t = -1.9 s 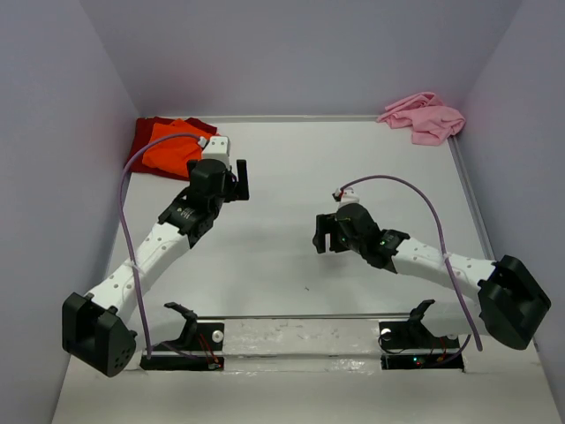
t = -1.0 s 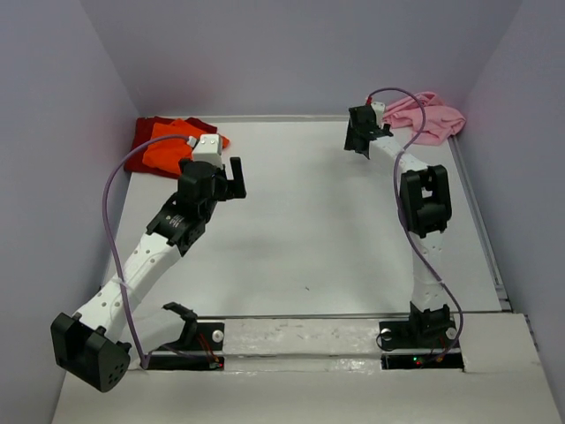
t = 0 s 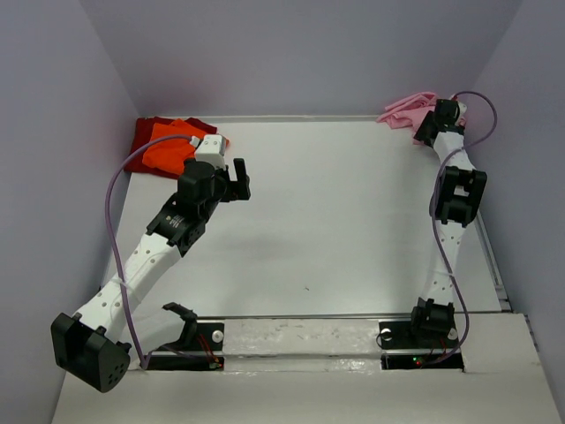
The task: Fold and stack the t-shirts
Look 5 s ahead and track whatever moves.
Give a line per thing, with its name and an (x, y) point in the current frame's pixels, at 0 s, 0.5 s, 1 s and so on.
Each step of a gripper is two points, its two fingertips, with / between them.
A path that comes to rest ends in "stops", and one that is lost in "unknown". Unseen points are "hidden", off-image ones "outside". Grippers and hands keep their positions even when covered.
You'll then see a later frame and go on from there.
pink t-shirt: (425, 117) (424, 117) (423, 117) (413, 123) (391, 146) (366, 179) (340, 212) stops
robot's right gripper: (423, 139)/(442, 148) (411, 132)/(425, 142) (412, 140)/(412, 140) (401, 148)/(401, 148) (350, 186)/(350, 186) (346, 230)/(346, 230) (345, 208)/(356, 210) (338, 197)/(350, 198) (330, 190)/(342, 190) (339, 194)/(339, 194) (350, 176)/(350, 176)

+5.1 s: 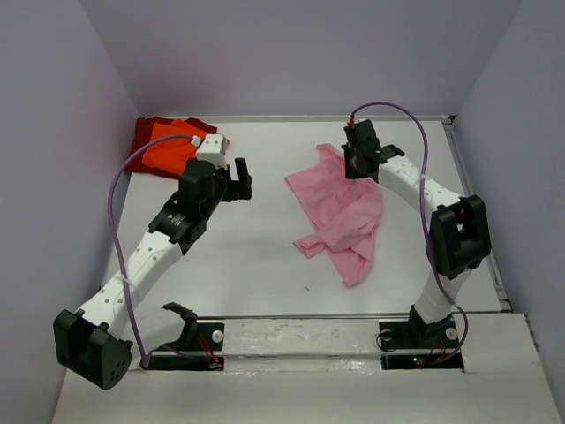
pink t-shirt: (339, 209) (347, 208) (362, 206) stops
robot's left gripper: (219, 176)/(250, 177) (221, 177)/(251, 178) (221, 177)/(251, 178) (221, 177)/(251, 178) (219, 177)/(249, 177) (219, 177)/(249, 178) (219, 177)/(249, 178) (262, 181)/(285, 175) (299, 161)/(316, 154) (316, 162)/(330, 153) (330, 173)/(331, 172)
robot's right gripper: (354, 172)/(354, 172) (397, 169)/(397, 169) (398, 173)/(416, 173) (360, 151)/(376, 149) (353, 156)/(367, 152) (361, 153)/(365, 152) (364, 154)/(364, 154) (372, 149)/(372, 149) stops

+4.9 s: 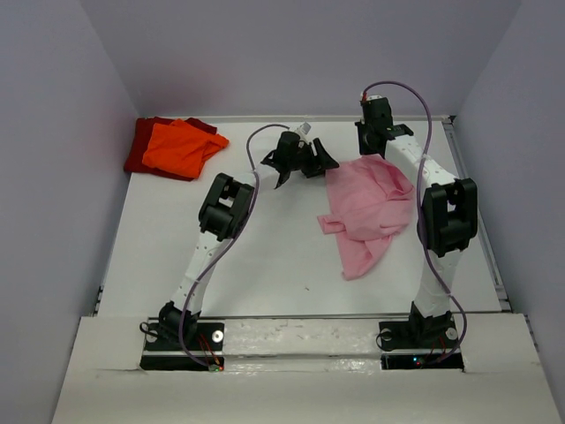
pink t-shirt: (366, 206) (362, 207) (296, 181) (282, 180) (282, 177) (308, 207) (306, 231) (286, 179) (287, 164) (281, 221) (327, 225)
robot's left gripper: (327, 171)/(337, 165) (316, 175)/(316, 175) (263, 131)/(263, 131) (222, 136)/(222, 136) (176, 118)/(176, 118) (162, 159)/(162, 159) (210, 123)/(210, 123) (217, 135)/(217, 135) (202, 158)/(202, 158) (166, 164)/(166, 164) (216, 115)/(216, 115)
robot's right gripper: (369, 148)/(369, 148) (372, 149)/(372, 149) (390, 136)/(390, 136) (404, 129)/(404, 129) (435, 102)/(435, 102) (508, 131)/(508, 131) (407, 88)/(407, 88) (377, 122)/(377, 122) (401, 141)/(401, 141) (439, 134)/(439, 134) (400, 64)/(400, 64)

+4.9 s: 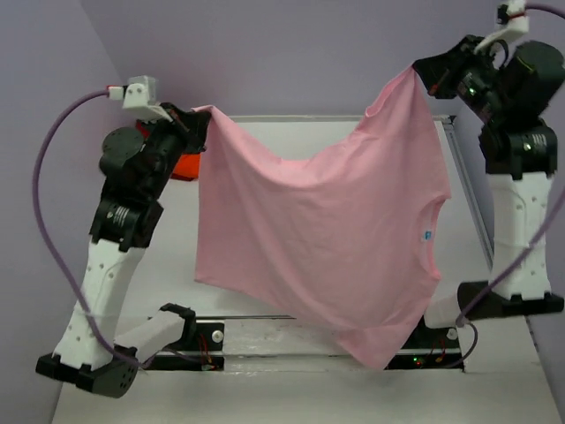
pink t-shirt: (328, 226) (319, 223) (310, 220) (304, 219) (300, 218) (289, 206) (277, 193) (276, 193) (282, 201) (289, 209) (299, 213)
robot's left gripper: (207, 111)/(207, 111) (227, 149)/(227, 149) (236, 148)/(236, 148) (226, 148)/(226, 148) (220, 140)/(220, 140) (223, 164)/(223, 164) (212, 130)/(212, 130) (194, 109)/(194, 109) (167, 116)/(167, 116) (153, 140)/(153, 140) (197, 100)/(197, 100)
robot's right gripper: (419, 59)/(419, 59) (367, 141)/(367, 141) (368, 139)/(368, 139) (381, 165)/(381, 165) (386, 162)/(386, 162) (384, 186)/(384, 186) (388, 170)/(388, 170) (397, 155)/(397, 155) (418, 135)/(418, 135) (466, 121)/(466, 121) (407, 51)/(407, 51)

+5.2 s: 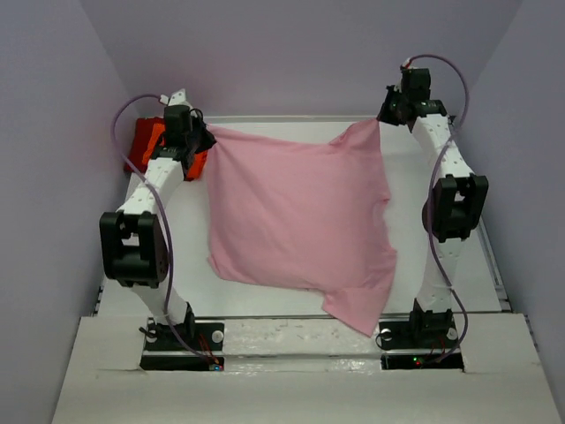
pink t-shirt: (302, 216) (302, 213) (300, 218) (299, 220) (299, 223) (299, 227) (299, 230) stops
robot's left gripper: (213, 136)/(213, 136) (232, 152)/(232, 152) (225, 157)/(225, 157) (218, 149)/(218, 149) (219, 170)/(219, 170) (211, 179)/(217, 176) (204, 153)/(213, 148) (229, 160)/(237, 156) (235, 165)/(242, 162) (233, 175)/(241, 172) (228, 174)/(236, 171)
robot's right gripper: (379, 115)/(379, 115) (373, 132)/(373, 132) (382, 158)/(382, 158) (388, 171)/(388, 171) (390, 183)/(390, 183) (385, 204)/(392, 206) (380, 189)/(393, 193) (366, 194)/(377, 198) (364, 177)/(375, 181) (369, 170)/(380, 174) (362, 173)/(371, 177)

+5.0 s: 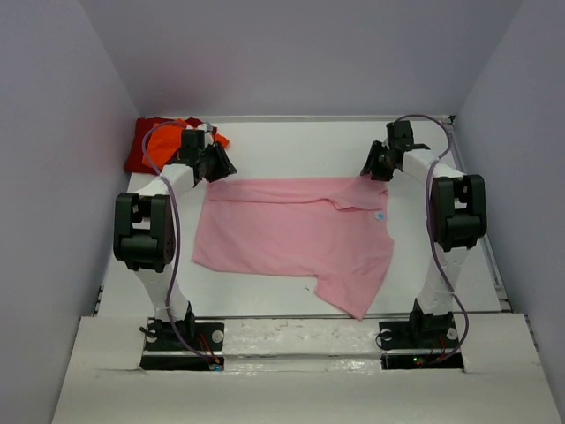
robot's left gripper: (228, 174)/(236, 171) (213, 182)/(221, 179) (206, 182)/(214, 179) (215, 189)/(220, 187) (217, 187)/(217, 187) (222, 180)/(222, 180) (221, 197)/(221, 197) (199, 210)/(208, 206) (192, 200)/(206, 193) (213, 186)/(224, 181) (215, 178)/(225, 173)
robot's right gripper: (362, 173)/(371, 177) (359, 174)/(368, 178) (359, 174)/(368, 178) (359, 175)/(368, 179) (359, 175)/(368, 179) (357, 176)/(366, 179) (356, 177)/(364, 181) (354, 176)/(363, 180) (354, 176)/(363, 180) (356, 174)/(364, 178) (359, 162)/(368, 166)

